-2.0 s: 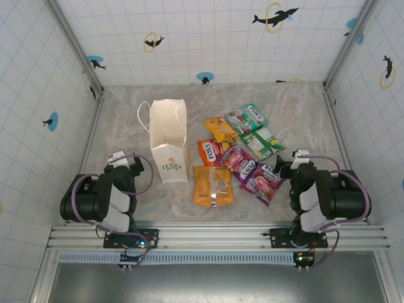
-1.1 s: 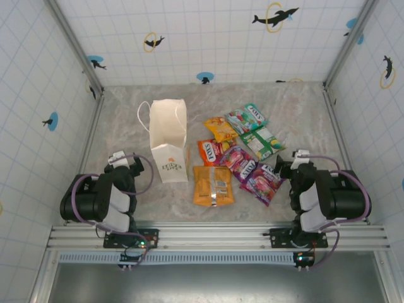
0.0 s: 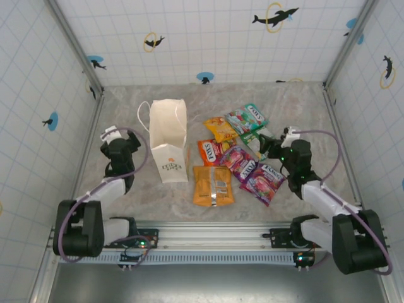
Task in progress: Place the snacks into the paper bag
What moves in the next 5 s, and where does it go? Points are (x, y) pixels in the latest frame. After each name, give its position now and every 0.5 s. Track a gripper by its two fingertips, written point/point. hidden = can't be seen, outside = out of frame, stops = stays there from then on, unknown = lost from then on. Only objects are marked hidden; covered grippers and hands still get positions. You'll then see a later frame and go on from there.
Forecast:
white paper bag: (169, 139) (169, 139) (169, 139) (169, 139) (169, 139) (169, 139) (167, 135) (164, 129) (167, 123) (168, 123) (172, 123)
robot's left gripper: (109, 140)/(128, 131) (112, 125)/(128, 117) (125, 134)/(138, 128) (139, 139)/(150, 135) (139, 128)/(148, 124) (146, 126)/(155, 123) (150, 127)/(154, 126) (148, 117)/(148, 117) (150, 111)/(150, 111) (151, 113)/(151, 112) (155, 111)/(155, 111)
robot's right gripper: (261, 135)/(281, 136) (242, 129)/(260, 129) (236, 127)/(251, 126) (233, 126)/(246, 126) (230, 128)/(244, 126) (228, 131)/(243, 128) (230, 137)/(245, 134) (248, 137)/(264, 139) (273, 148)/(287, 156) (270, 148)/(277, 158) (271, 142)/(277, 151)

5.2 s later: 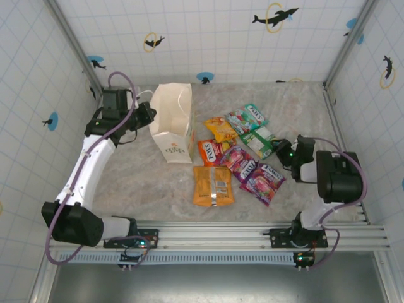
green and white snack packet: (262, 142) (263, 137) (273, 119) (227, 89) (181, 83) (163, 81) (160, 79) (163, 92) (166, 108) (169, 122) (168, 126)
robot's right gripper: (272, 141)/(276, 148) (274, 140)/(276, 142) (277, 115)/(280, 116) (247, 85)/(250, 86) (187, 85)/(191, 84) (174, 85)/(178, 83) (166, 82)/(170, 80) (173, 80)/(177, 79) (164, 90)/(174, 87) (175, 94)/(187, 89) (241, 116)/(252, 117)

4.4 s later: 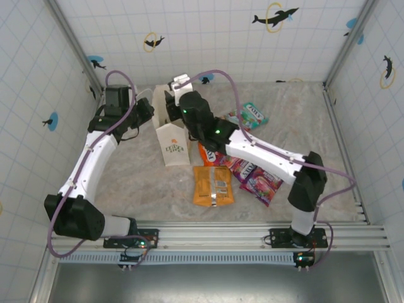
teal Fox's candy packet: (246, 118) (246, 118) (246, 118) (246, 118) (245, 118) (244, 117) (244, 116) (247, 111) (249, 92) (220, 66) (175, 59)
robot's right gripper: (167, 92)/(179, 87) (231, 107)/(243, 107) (260, 126)/(268, 132) (261, 116)/(266, 122) (262, 113)/(267, 120) (261, 111)/(262, 115) (262, 114)/(262, 114) (258, 98)/(258, 98) (250, 80)/(250, 80) (222, 55)/(222, 55) (177, 48)/(177, 48)

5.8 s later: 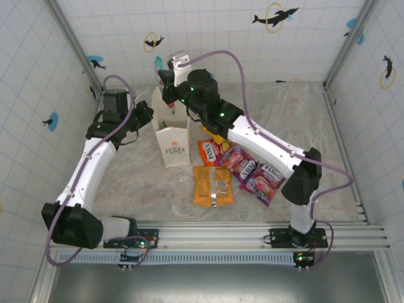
teal Fox's candy packet: (165, 84) (167, 104) (168, 124) (168, 128) stops
small yellow snack packet: (219, 130) (219, 130) (219, 130) (219, 130) (219, 130) (219, 130) (217, 129) (216, 127) (216, 123) (217, 116) (218, 109)
robot's right gripper: (160, 72)/(160, 72) (157, 83)/(167, 79) (164, 94)/(175, 89) (209, 104)/(219, 101) (237, 124)/(246, 127) (232, 131)/(239, 138) (229, 127)/(234, 135) (228, 125)/(232, 131) (231, 127)/(231, 128) (233, 116)/(233, 116) (229, 107)/(230, 107)

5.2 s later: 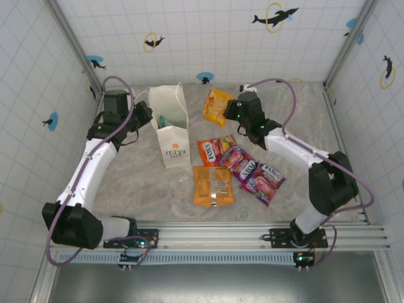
small yellow snack packet: (218, 107) (198, 94) (177, 81) (166, 85) (169, 88) (175, 106) (180, 123) stops
robot's right gripper: (230, 102)/(230, 102) (217, 88)/(217, 88) (193, 84)/(193, 84) (177, 85)/(178, 85) (182, 90)/(182, 90) (175, 91)/(185, 89) (194, 96)/(203, 94) (226, 150)/(238, 146) (231, 170)/(244, 163) (231, 173)/(243, 165) (231, 169)/(243, 160)

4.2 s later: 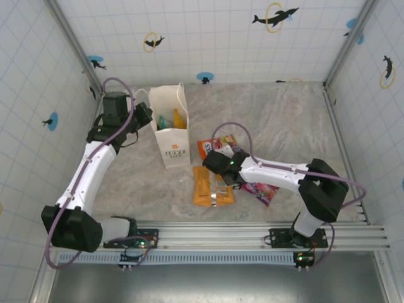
purple Fox's candy packet: (239, 163) (241, 163) (240, 162) (241, 158) (242, 147) (235, 123) (210, 97) (180, 87) (167, 90) (168, 108) (172, 128)
robot's right gripper: (231, 172)/(244, 164) (230, 172)/(242, 163) (233, 165)/(242, 159) (239, 160)/(240, 159) (242, 149)/(243, 149) (243, 130)/(244, 129) (210, 94)/(211, 93) (176, 87)/(177, 86) (166, 92)/(166, 92) (163, 93)/(171, 90) (164, 94)/(172, 90)

